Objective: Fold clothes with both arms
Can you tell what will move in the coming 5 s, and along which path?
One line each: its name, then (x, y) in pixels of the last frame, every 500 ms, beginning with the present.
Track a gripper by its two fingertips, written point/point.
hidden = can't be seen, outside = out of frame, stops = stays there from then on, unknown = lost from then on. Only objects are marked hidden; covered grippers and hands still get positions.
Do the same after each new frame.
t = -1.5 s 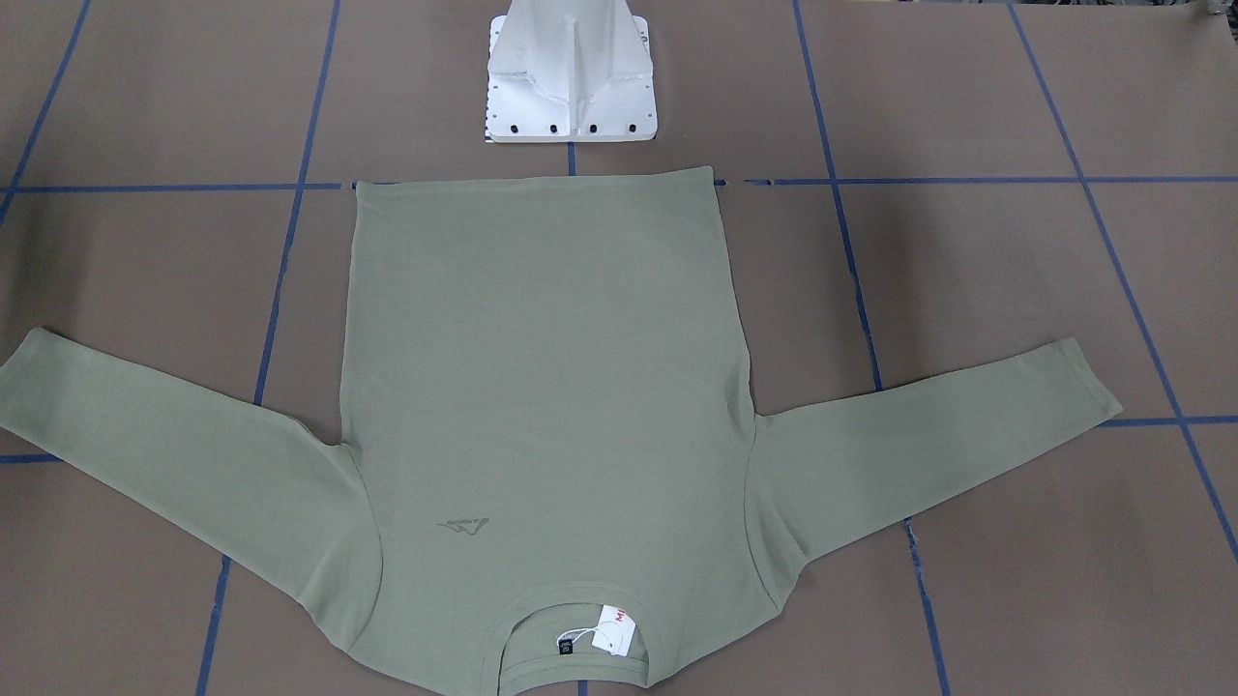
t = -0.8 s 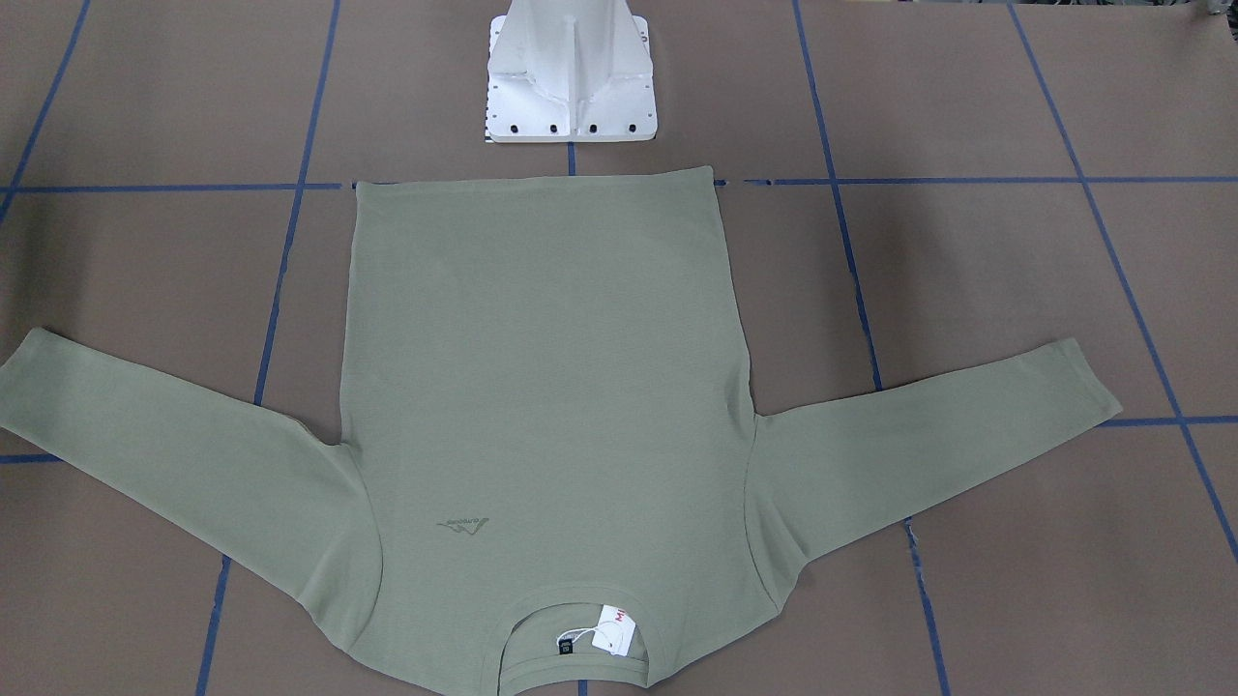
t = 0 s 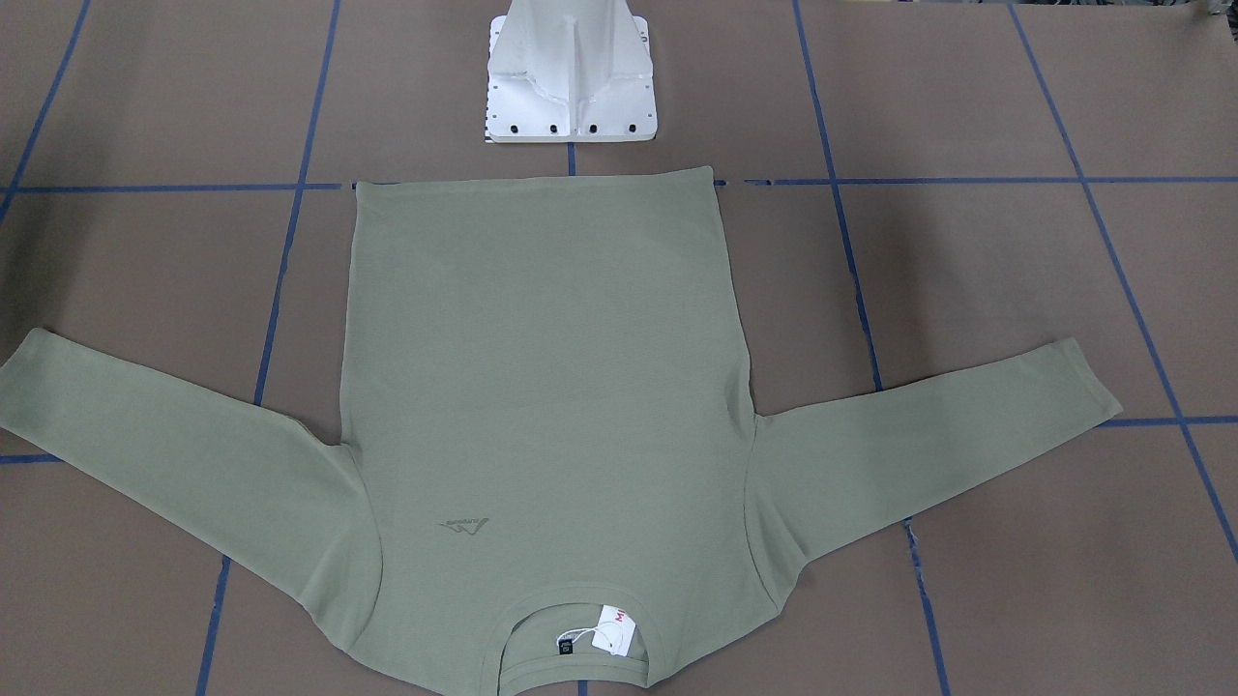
green long-sleeved shirt: (549, 437) (549, 437) (549, 437) (549, 437) (549, 437) (549, 437) (549, 437) (550, 437) (554, 438) (561, 439) (579, 439)
robot's right gripper: outside outside (7, 368)/outside (32, 367)/outside (37, 365)/outside (35, 368)/outside (27, 373)/outside (18, 377)/(15, 378) (46, 379)/(43, 380) (126, 428)/(123, 429) (298, 446)/(295, 448)

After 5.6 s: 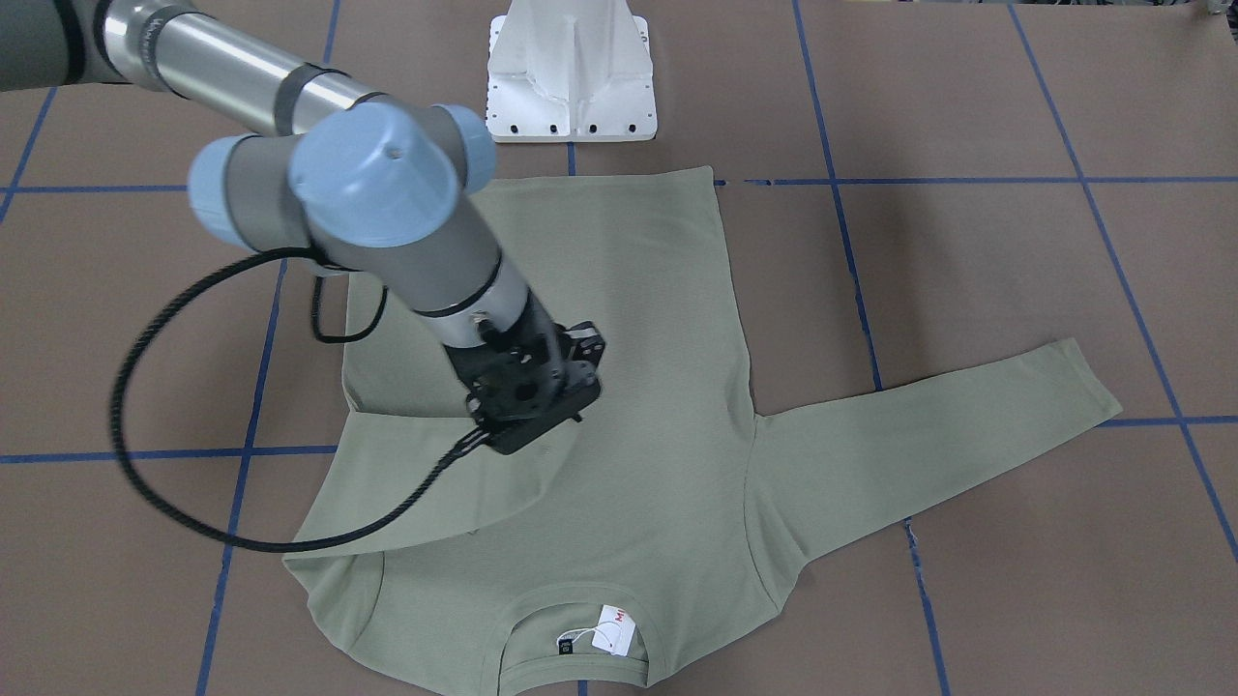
robot's left gripper: outside outside outside outside outside outside outside/(1209, 313) (1172, 319)/(1112, 327) (1139, 353)/(1083, 365) (1130, 377)/(1075, 391) (1130, 376)/(1076, 390)
robot's right gripper: (565, 419)/(562, 420) (693, 396)/(690, 398) (739, 360)/(737, 361) (740, 369)/(735, 372) (809, 320)/(773, 341) (786, 319)/(714, 350) (585, 345)/(501, 362) (373, 358)/(283, 372) (236, 342)/(142, 363) (208, 340)/(113, 361) (208, 335)/(113, 357)

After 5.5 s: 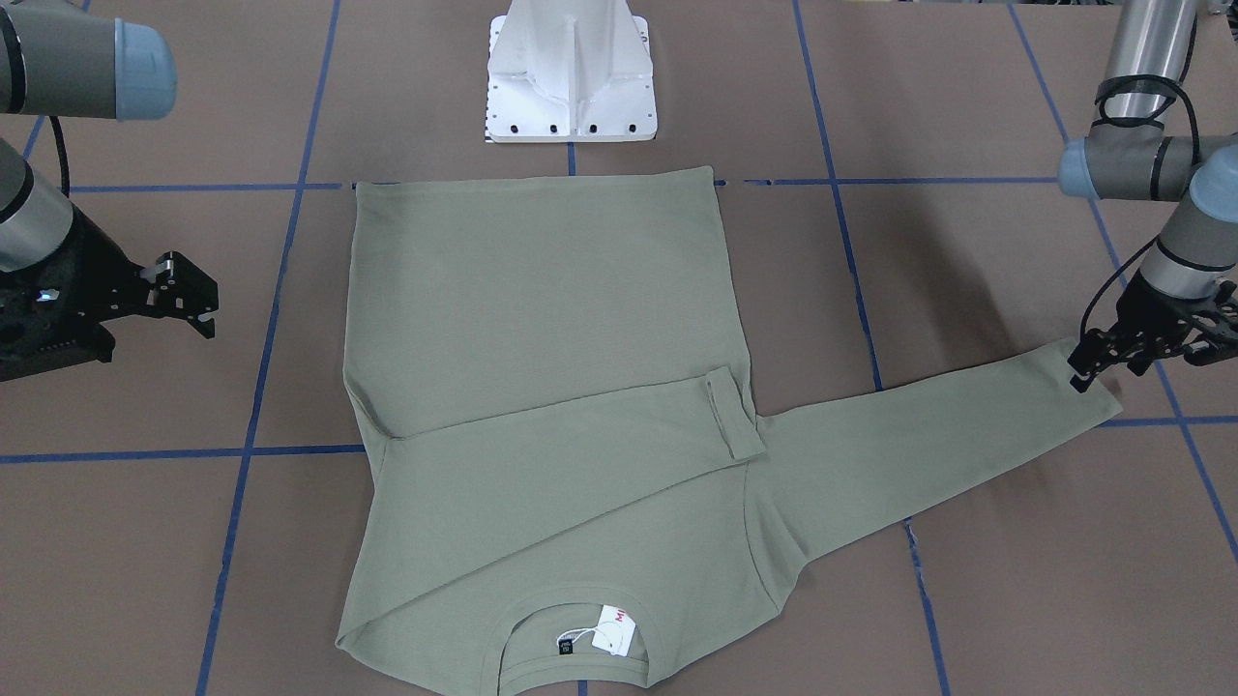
green long-sleeved shirt: (609, 435) (609, 435) (609, 435) (609, 435) (609, 435) (609, 435) (597, 436) (586, 436) (574, 437) (567, 436) (560, 434)
robot's left gripper: (1131, 374)/(1077, 388) (1126, 376)/(1076, 389) (1120, 377)/(1076, 389) (1113, 377)/(1071, 387) (1097, 383)/(1079, 387) (1084, 376)/(1082, 376) (1047, 366)/(1045, 367) (967, 411)/(965, 411) (804, 434)/(802, 434) (552, 395)/(549, 395) (420, 315)/(418, 315)
robot's right gripper: (210, 331)/(115, 354) (210, 330)/(116, 353) (206, 330)/(111, 353) (201, 331)/(106, 353) (194, 332)/(98, 354) (187, 330)/(91, 351) (167, 323)/(71, 342) (133, 319)/(39, 334) (85, 314)/outside stops

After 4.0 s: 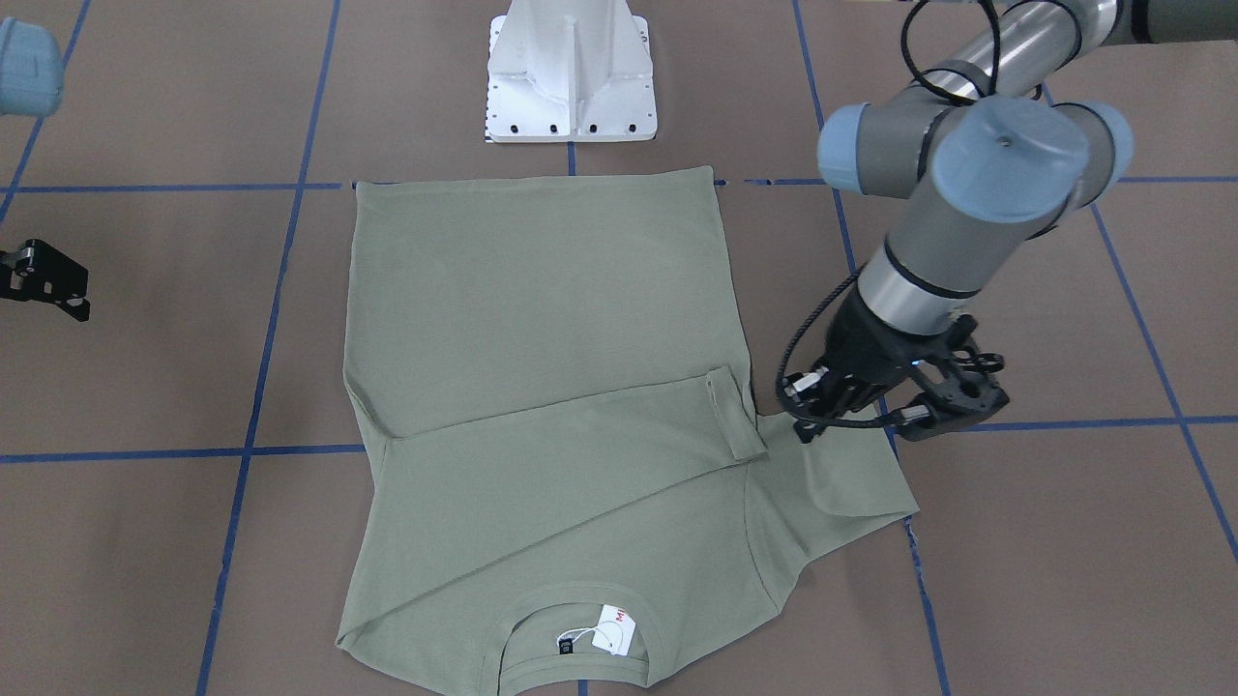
robot's left gripper: (813, 434)/(810, 434) (561, 398)/(558, 398) (422, 316)/(419, 317) (413, 324)/(410, 325) (386, 313)/(383, 313) (419, 302)/(359, 305) (491, 323)/(421, 324) (615, 293)/(546, 287) (696, 239)/(626, 227) (704, 232)/(634, 221) (704, 232)/(634, 220)
robot's right gripper: (85, 314)/outside (79, 312)/outside (78, 308)/outside (78, 306)/outside (81, 306)/outside (87, 308)/outside (113, 292)/(18, 308) (253, 256)/(173, 267) (349, 219)/(283, 224) (389, 191)/(327, 195) (389, 189)/(329, 191)

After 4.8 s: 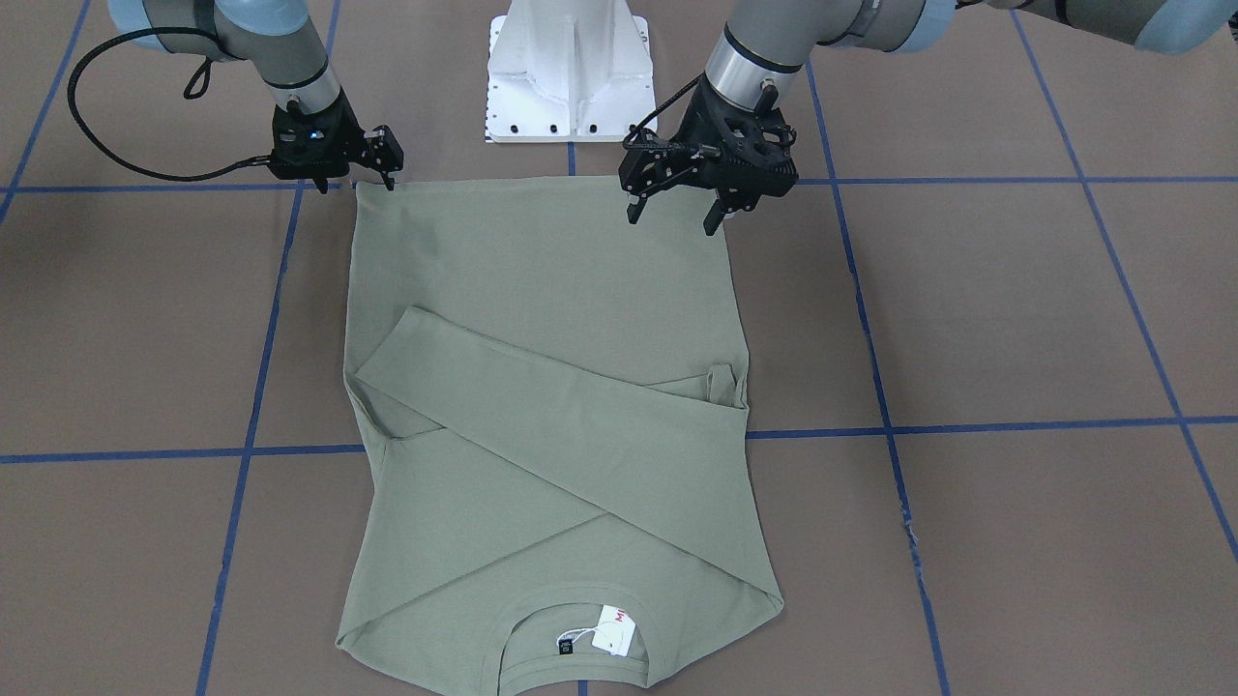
robot's left gripper: (704, 232)/(634, 220) (704, 231)/(634, 219) (704, 230)/(634, 218) (704, 229)/(634, 217) (707, 231)/(637, 219) (723, 221)/(660, 218) (704, 175)/(649, 180) (706, 168)/(656, 175) (716, 181)/(669, 190) stops
robot's right gripper: (390, 188)/(329, 191) (389, 190)/(329, 192) (388, 194)/(333, 196) (375, 198)/(351, 199) (369, 195)/(365, 195) (378, 184)/(374, 184) (386, 177)/(382, 177) stops

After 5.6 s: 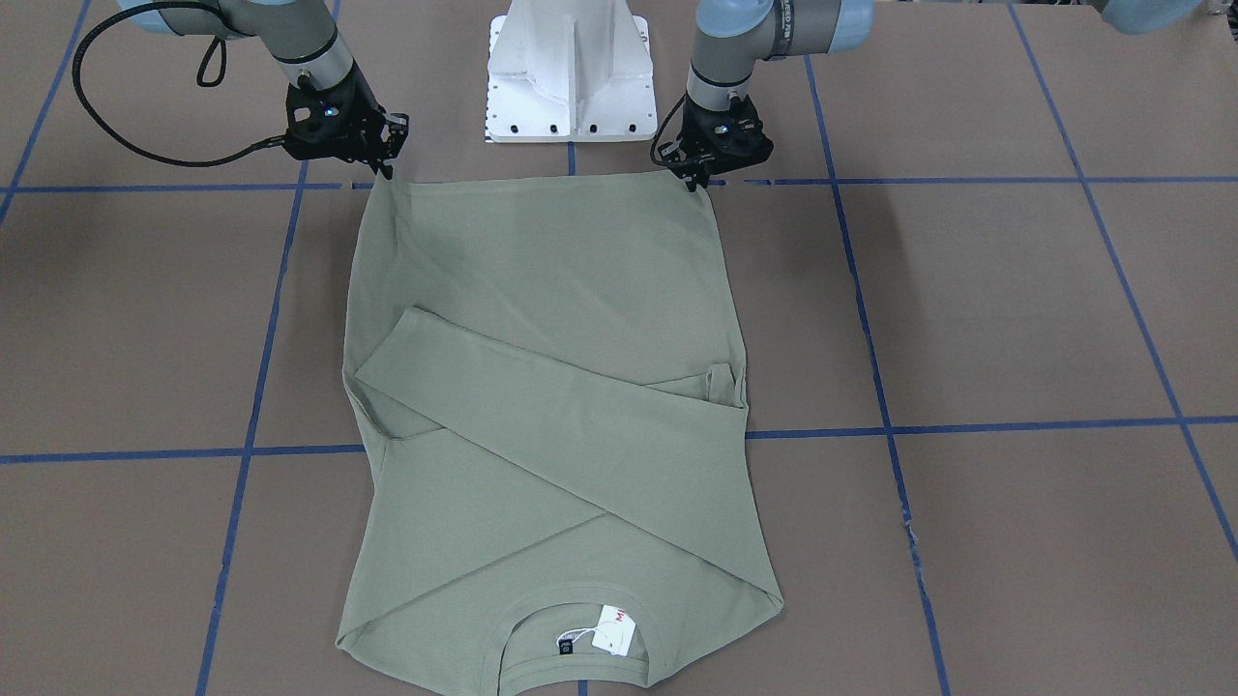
green long-sleeved shirt: (553, 433) (553, 433) (557, 393) (562, 362) (565, 370) (568, 379) (569, 391) (569, 403) (569, 416) stops
robot's left gripper: (703, 186)/(688, 189) (694, 179)/(693, 180) (707, 143)/(706, 143) (713, 71)/(712, 71) (721, 75)/(719, 75) (752, 139)/(750, 139) (764, 209)/(762, 209) (806, 301)/(804, 301) (806, 384)/(805, 384) (805, 425)/(804, 425) (814, 453)/(813, 453)
robot's right gripper: (389, 177)/(386, 177) (389, 176)/(385, 177) (383, 154)/(380, 155) (376, 91)/(373, 92) (370, 95)/(367, 95) (365, 200)/(361, 200) (363, 292)/(359, 292) (361, 399)/(357, 399) (369, 446)/(365, 446) (377, 481)/(373, 480) (368, 499)/(364, 498)

